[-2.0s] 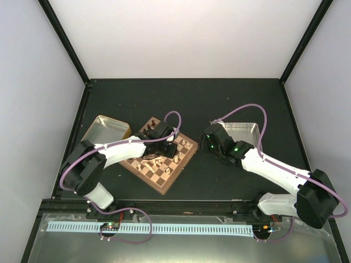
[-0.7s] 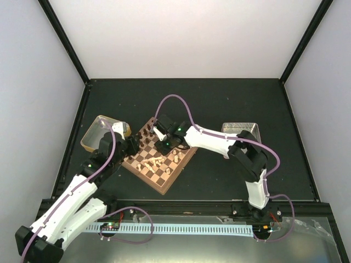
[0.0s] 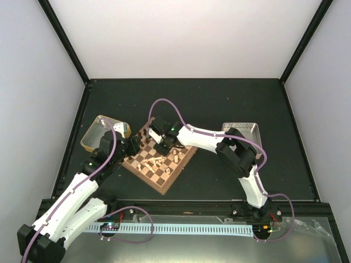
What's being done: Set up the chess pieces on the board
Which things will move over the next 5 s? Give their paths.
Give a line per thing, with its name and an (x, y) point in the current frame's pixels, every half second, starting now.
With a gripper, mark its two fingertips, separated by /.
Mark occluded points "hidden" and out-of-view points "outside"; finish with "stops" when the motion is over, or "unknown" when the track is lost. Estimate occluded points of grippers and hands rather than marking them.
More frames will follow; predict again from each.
robot's left gripper: (131, 140)/(139, 138) (131, 140)/(140, 138) (142, 140)/(151, 137) (157, 142)/(159, 141) (157, 142)/(158, 141) (167, 149)/(168, 149) (169, 154)/(171, 154) (171, 154)/(173, 154) (170, 153)/(174, 154) (161, 142)/(168, 143) (127, 134)/(139, 135)
robot's right gripper: (159, 151)/(163, 146) (160, 149)/(161, 147) (161, 146)/(163, 144) (157, 146)/(158, 144) (160, 148)/(165, 140) (187, 138)/(198, 135) (195, 139)/(206, 138) (196, 139)/(206, 138) (196, 139)/(206, 139) (190, 136)/(201, 135) (169, 135)/(180, 133)

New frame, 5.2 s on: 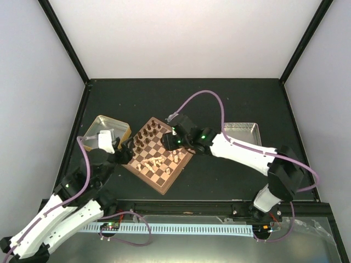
light wooden chess piece: (157, 159) hidden hidden hidden hidden hidden hidden hidden hidden hidden (148, 146)
robot's left gripper: (119, 138)/(133, 138) (112, 146)/(126, 146) (115, 146)/(127, 145) (127, 154)/(136, 153) (133, 161)/(140, 158) (137, 162)/(142, 159) (137, 161)/(143, 158) (137, 159)/(142, 157) (136, 154)/(145, 149) (143, 146)/(149, 142) (147, 143)/(149, 142)
robot's right gripper: (161, 141)/(171, 138) (153, 157)/(163, 152) (154, 160)/(160, 156) (157, 158)/(162, 154) (150, 158)/(155, 153) (152, 159)/(155, 154) (153, 158)/(155, 155) (152, 156)/(154, 154) (152, 148)/(154, 146) (151, 151)/(153, 148) (150, 150)/(151, 148)

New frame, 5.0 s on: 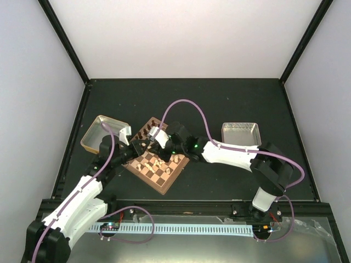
light wooden chess piece: (148, 146) (148, 142) (149, 137) (149, 134) (140, 140) (131, 145) (125, 147) (125, 147) (126, 147) (127, 147) (135, 144)
robot's left gripper: (147, 143)/(149, 142) (148, 139)/(149, 138) (147, 129)/(148, 128) (148, 128)/(148, 127) (143, 131)/(145, 130) (129, 141)/(131, 140) (122, 142)/(125, 141) (122, 142)/(125, 141) (122, 142)/(125, 142) (126, 141)/(129, 141) (147, 136)/(148, 136)
robot's right gripper: (150, 150)/(151, 148) (149, 150)/(157, 140) (159, 134)/(164, 136) (157, 137)/(159, 139) (160, 140)/(161, 141) (171, 164)/(173, 163) (174, 166)/(177, 165) (174, 167)/(177, 166) (173, 167)/(177, 165) (168, 158)/(177, 153) (152, 150)/(160, 140)

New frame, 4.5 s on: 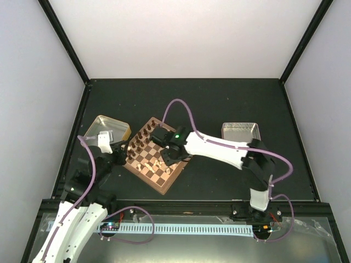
light wooden chess piece: (127, 147) (135, 144) (143, 141) hidden (154, 138) (155, 142) (153, 144) (151, 145) hidden hidden hidden
robot's left gripper: (125, 142)/(128, 142) (146, 136)/(147, 136) (150, 136)/(151, 136) (149, 136)/(150, 136) (147, 137)/(151, 137) (152, 143)/(154, 143) (154, 143)/(154, 144) (145, 146)/(147, 146) (154, 163)/(156, 164) (164, 173)/(166, 175) (163, 175)/(166, 176)
robot's right gripper: (169, 160)/(177, 156) (153, 150)/(162, 140) (147, 145)/(151, 140) (148, 143)/(150, 141) (153, 143)/(155, 141) (155, 145)/(157, 142) (155, 147)/(156, 144) (167, 149)/(177, 140) (182, 139)/(195, 137) (192, 138)/(205, 139) (192, 138)/(204, 140)

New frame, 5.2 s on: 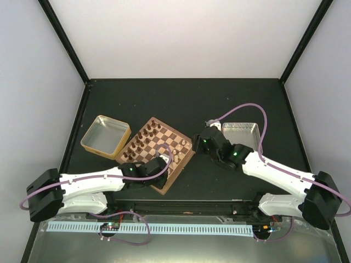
robot's left gripper: (162, 174)/(167, 176) (158, 165)/(170, 171) (139, 146)/(152, 147) (128, 144)/(137, 143) (125, 145)/(134, 144) (126, 146)/(135, 145) (126, 146)/(135, 145) (126, 147)/(135, 145) (128, 149)/(136, 148) (139, 156)/(146, 155) (145, 159)/(151, 157)
robot's right gripper: (192, 138)/(204, 140) (191, 138)/(203, 140) (184, 140)/(196, 140) (161, 151)/(170, 147) (157, 164)/(163, 159) (161, 163)/(164, 160) (161, 163)/(165, 159) (159, 160)/(163, 156) (157, 153)/(162, 151) (157, 158)/(163, 156) (159, 157)/(163, 155)

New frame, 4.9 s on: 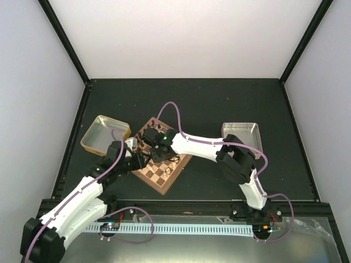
light wooden chess pawn: hidden hidden hidden hidden hidden (154, 147) (155, 152) (156, 156) (157, 159) hidden (169, 162)
robot's left gripper: (144, 158)/(150, 157) (145, 160)/(150, 158) (145, 159)/(150, 158) (143, 158)/(148, 156) (140, 148)/(148, 145) (148, 143)/(153, 142) (154, 146)/(155, 146) (149, 146)/(150, 146) (157, 157)/(159, 158) (164, 158)/(166, 159) (167, 158)/(169, 159)
robot's right gripper: (159, 157)/(163, 156) (160, 155)/(162, 155) (159, 155)/(164, 153) (161, 153)/(163, 152) (158, 146)/(160, 145) (154, 150)/(155, 148) (154, 151)/(155, 149) (164, 152)/(172, 144) (181, 143)/(192, 142) (185, 143)/(196, 143) (187, 143)/(198, 143)

